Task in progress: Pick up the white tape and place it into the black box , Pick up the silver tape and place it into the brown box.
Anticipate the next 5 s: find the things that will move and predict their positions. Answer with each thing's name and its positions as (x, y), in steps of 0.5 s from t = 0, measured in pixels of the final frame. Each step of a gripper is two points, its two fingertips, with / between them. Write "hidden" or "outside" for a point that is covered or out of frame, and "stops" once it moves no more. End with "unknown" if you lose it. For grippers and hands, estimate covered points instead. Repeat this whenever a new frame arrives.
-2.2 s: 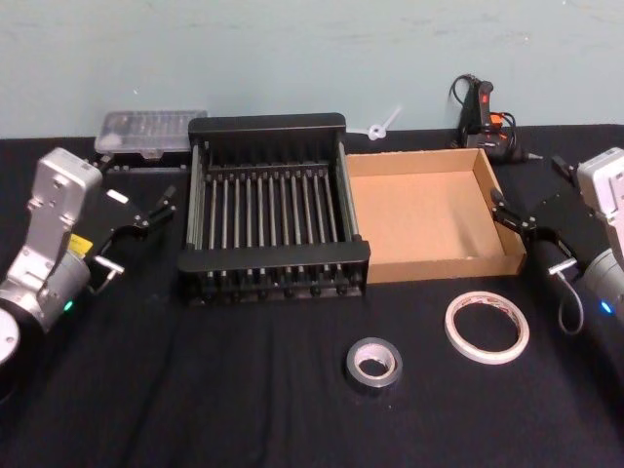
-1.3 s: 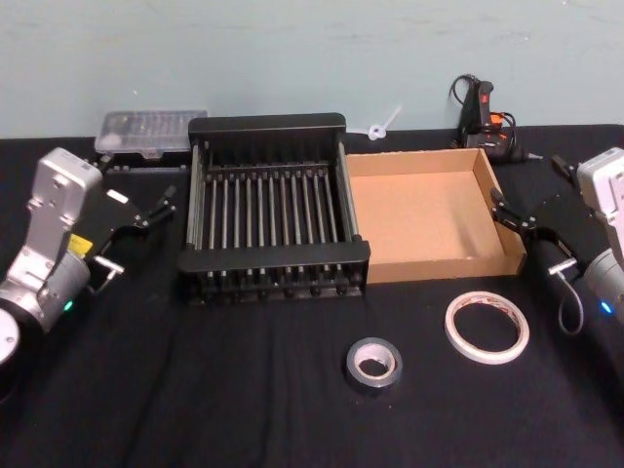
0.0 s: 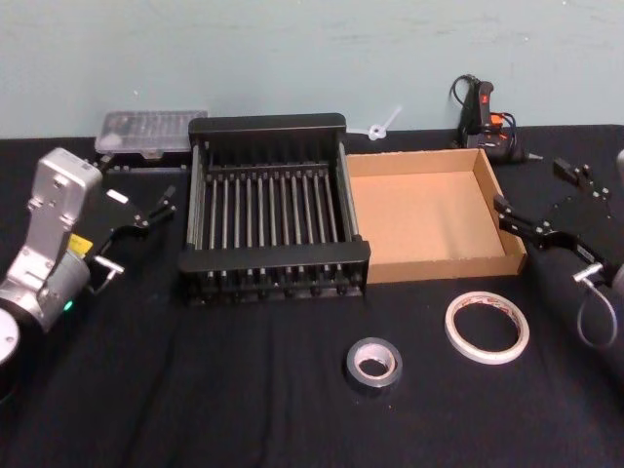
robot's right gripper: (497, 195)/(553, 164) (486, 244)/(535, 208) (467, 304)/(509, 265) (456, 330)/(496, 291) (449, 348)/(486, 309) (447, 357)/(483, 318) (447, 361)/(483, 323) (446, 364)/(482, 326) (446, 365)/(482, 326) (446, 365)/(482, 326) (450, 360)/(477, 330)

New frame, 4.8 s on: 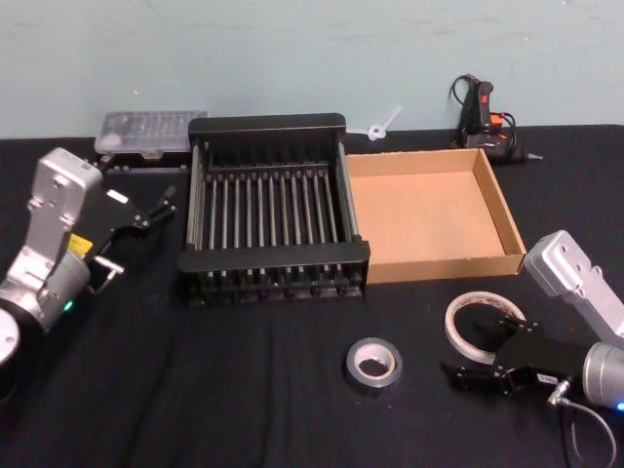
white tape roll: (487, 328) (489, 328) (491, 329) (492, 326) (491, 320) (481, 273) (454, 222) (415, 194) (377, 175) (347, 174) (327, 175)
robot's right gripper: (448, 363)/(480, 327) (456, 353)/(472, 336) (465, 347)/(469, 343) (465, 347)/(469, 343) (464, 343)/(469, 338) (455, 296)/(460, 291) (426, 237)/(430, 232) (389, 218)/(394, 213) (351, 205)/(355, 200) (321, 203)/(325, 198) (301, 205)/(304, 199)

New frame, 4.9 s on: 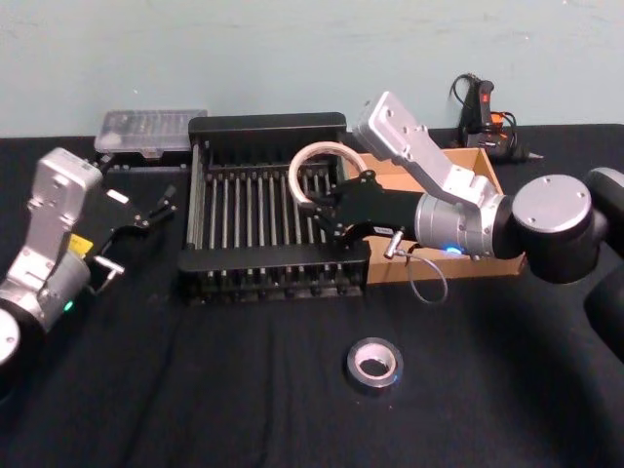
white tape roll: (329, 175) (321, 175) (323, 189) (324, 204) (326, 215) stops
robot's right gripper: (304, 205)/(308, 199) (297, 205)/(301, 199) (293, 209)/(302, 194) (285, 221)/(309, 182) (283, 226)/(313, 177) (305, 213)/(338, 165) (361, 234)/(394, 183) (382, 310)/(408, 254) (378, 347)/(402, 293) (375, 361)/(398, 309) (371, 362)/(394, 311)

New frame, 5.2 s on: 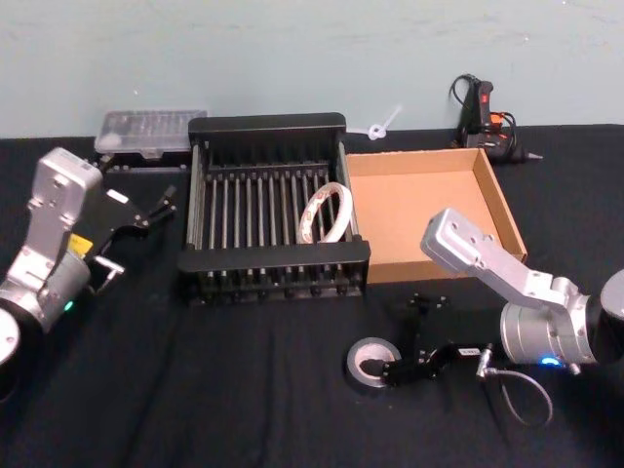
silver tape roll: (373, 366) (373, 366) (373, 366) (373, 366) (378, 364) (381, 363) (384, 358) (397, 328) (418, 272) (439, 216) (444, 206)
robot's right gripper: (370, 363)/(393, 312) (369, 363)/(392, 313) (369, 363)/(392, 313) (370, 360)/(391, 316) (376, 347)/(386, 327) (381, 341)/(385, 333) (381, 340)/(385, 332) (401, 301)/(405, 294) (443, 218)/(448, 212) (452, 187)/(458, 183) (453, 185)/(460, 181)

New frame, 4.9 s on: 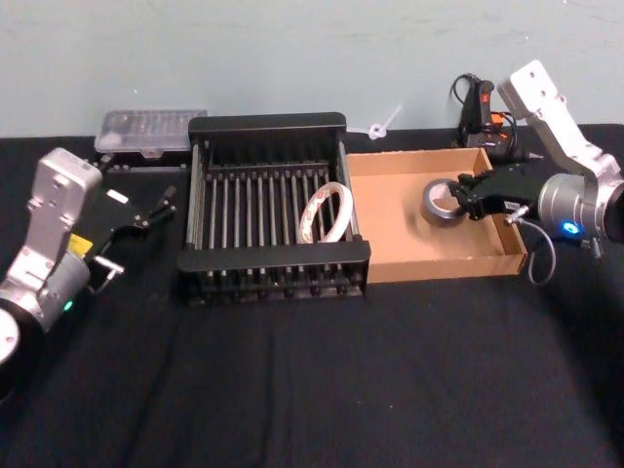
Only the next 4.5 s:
silver tape roll: (445, 203) (441, 220) stops
robot's right gripper: (453, 185)/(459, 181) (453, 184)/(460, 180) (441, 191)/(466, 174) (434, 197)/(475, 169) (434, 197)/(475, 169) (442, 153)/(494, 125) (450, 169)/(504, 144) stops

